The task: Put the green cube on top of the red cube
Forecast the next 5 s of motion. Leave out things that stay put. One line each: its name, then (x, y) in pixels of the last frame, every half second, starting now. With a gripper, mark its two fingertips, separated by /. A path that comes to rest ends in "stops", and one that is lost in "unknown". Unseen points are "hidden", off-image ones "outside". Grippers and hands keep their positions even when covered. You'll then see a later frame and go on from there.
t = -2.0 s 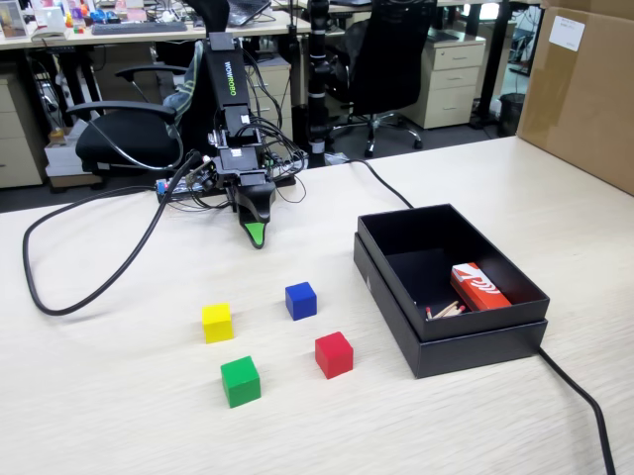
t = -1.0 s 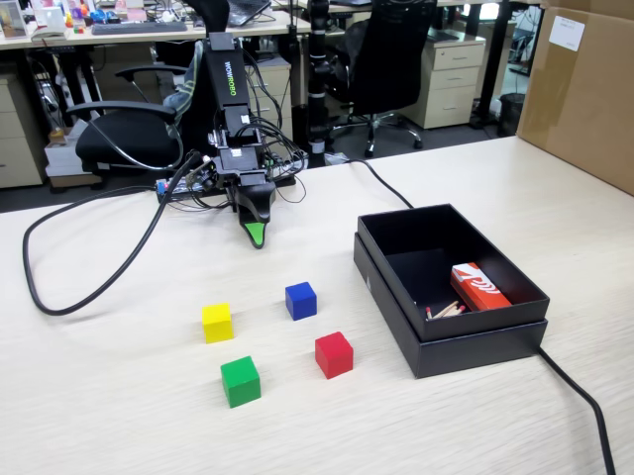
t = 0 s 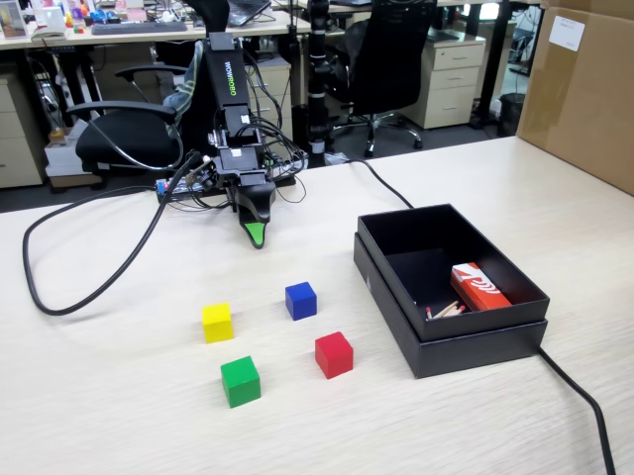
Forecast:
black robot gripper: (259, 247)/(266, 222) (259, 247)/(266, 222) (257, 245)/(265, 228) (252, 229)/(259, 217) (251, 248)/(259, 238) (240, 309)/(247, 310) (235, 352)/(241, 360) (236, 365)/(244, 378) (237, 369)/(248, 386) (238, 369)/(250, 388) (240, 364)/(250, 381)

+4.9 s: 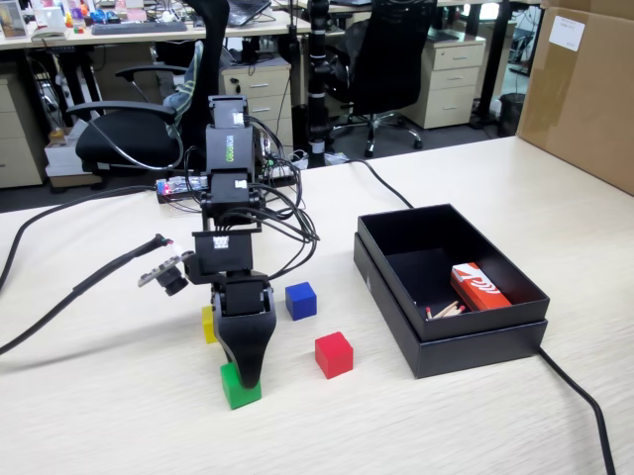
green cube: (241, 383) (246, 358) (287, 270) (336, 287) (332, 316) (331, 317) (330, 320) (330, 322) (331, 324) stops
black robot gripper: (240, 369)/(250, 387) (243, 344)/(251, 355) (282, 260)/(291, 262) (329, 276)/(340, 279) (325, 304)/(337, 309) (325, 305)/(335, 311) (323, 308)/(334, 314) (324, 310)/(334, 316) (325, 311)/(336, 318) (325, 310)/(337, 316) (328, 305)/(344, 308)

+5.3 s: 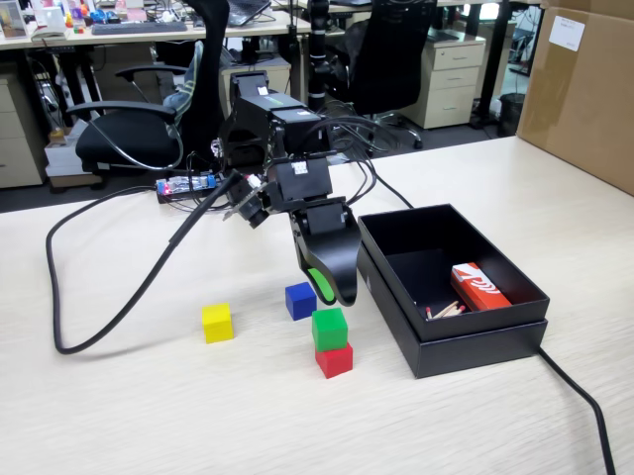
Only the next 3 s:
black robot gripper: (330, 303)/(348, 304) (316, 260)/(335, 253) (286, 241)/(298, 236) (256, 222)/(261, 219) (261, 244)/(266, 227) stops

